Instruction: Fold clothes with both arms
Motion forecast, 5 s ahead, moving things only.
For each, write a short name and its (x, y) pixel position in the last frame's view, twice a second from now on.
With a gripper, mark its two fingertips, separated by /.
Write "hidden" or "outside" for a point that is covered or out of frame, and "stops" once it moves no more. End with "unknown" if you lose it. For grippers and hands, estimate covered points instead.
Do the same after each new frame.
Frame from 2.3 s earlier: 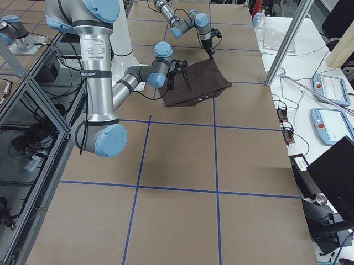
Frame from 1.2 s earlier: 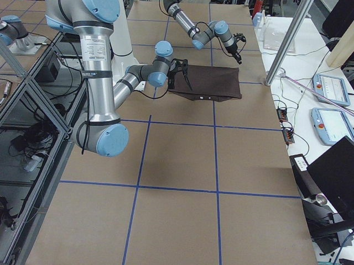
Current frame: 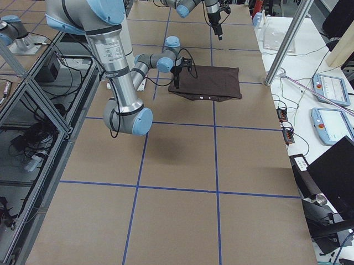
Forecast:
robot's left gripper: (217, 35)/(221, 40) (214, 35)/(217, 40) (212, 34)/(216, 39) (212, 34)/(216, 39) (212, 35)/(215, 40) (211, 35)/(214, 40) (210, 37)/(213, 42) (209, 37)/(212, 43) (205, 40)/(209, 45) (183, 53)/(188, 57) (169, 62)/(175, 67)
robot's right gripper: (178, 79)/(178, 88) (177, 81)/(177, 90) (176, 83)/(176, 91) (175, 87)/(175, 94) (174, 89)/(174, 96) (175, 91)/(175, 97) (177, 92)/(177, 99) (182, 100)/(183, 106) (187, 92)/(189, 99) (186, 76)/(187, 85) (186, 71)/(187, 80)

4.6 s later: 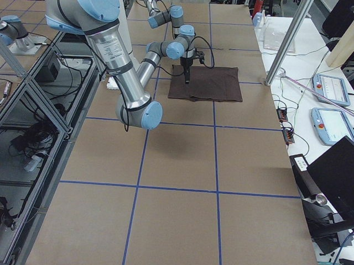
robot's left gripper: (180, 55)/(186, 59) (169, 63)/(175, 67) (171, 63)/(177, 67) (172, 64)/(178, 68) (173, 65)/(178, 69) (175, 67)/(175, 67) (175, 64)/(175, 64) stops
robot's right gripper: (186, 75)/(187, 84) (186, 71)/(187, 80) (187, 70)/(188, 79) (187, 70)/(188, 80) (187, 70)/(188, 80) (187, 70)/(188, 80) (186, 70)/(186, 80) (179, 72)/(173, 81) (176, 81)/(169, 89) stops

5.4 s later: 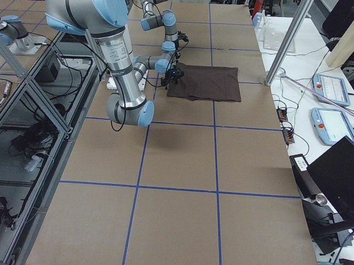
dark brown shirt: (204, 83) (204, 83) (203, 83) (203, 83) (203, 83) (202, 82) (197, 80) (195, 79) (199, 78) (204, 78) (209, 78)
robot's left gripper: (176, 62)/(177, 63) (176, 62)/(177, 63) (177, 62)/(177, 63) (177, 62)/(177, 62) (177, 62)/(177, 63) (176, 62)/(177, 62) (167, 58)/(168, 58) (166, 55)/(166, 55) (184, 48)/(184, 48) (199, 53)/(199, 53) (218, 55)/(218, 55)
robot's right gripper: (176, 84)/(166, 89) (176, 85)/(166, 90) (174, 86)/(168, 89) (173, 85)/(168, 88) (172, 85)/(171, 85) (172, 83)/(172, 83) (167, 80)/(167, 80) (166, 77)/(166, 77) (182, 72)/(182, 72) (199, 71)/(199, 71) (216, 74)/(216, 75)

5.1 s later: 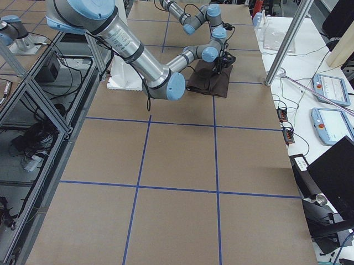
robot's left gripper: (223, 55)/(224, 55) (233, 49)/(241, 50) (233, 48)/(242, 49) (231, 48)/(240, 50) (229, 41)/(237, 43) (228, 31)/(235, 34) stops
robot's right gripper: (221, 76)/(220, 76) (235, 78)/(231, 82) (235, 76)/(228, 84) (224, 79)/(221, 87) (221, 82)/(219, 89) (219, 84)/(217, 91) (219, 86)/(218, 93) (223, 91)/(223, 97) (230, 90)/(231, 97) (222, 83)/(222, 91) (216, 84)/(216, 92)

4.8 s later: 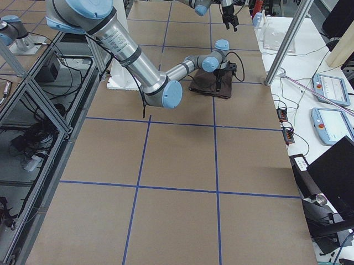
robot's left gripper: (228, 30)/(235, 32) (228, 30)/(235, 32) (228, 30)/(235, 32) (228, 30)/(235, 32) (228, 30)/(235, 32) (228, 30)/(235, 32) (228, 30)/(235, 32) (228, 26)/(233, 29) (227, 8)/(227, 13) outside outside
robot's right gripper: (217, 83)/(217, 92) (213, 86)/(213, 92) (211, 88)/(211, 92) (212, 90)/(212, 92) (214, 91)/(214, 91) (221, 93)/(221, 93) (223, 94)/(223, 95) (235, 97)/(236, 106) (237, 125)/(242, 139) (209, 164)/(214, 183) (181, 173)/(183, 194)

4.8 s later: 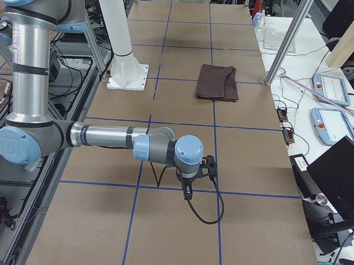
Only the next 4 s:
robot's right gripper: (185, 173)/(188, 194) (180, 172)/(182, 193) (180, 172)/(182, 193) (179, 174)/(180, 194) (182, 172)/(182, 193) (186, 170)/(186, 190) (192, 170)/(191, 190) stops

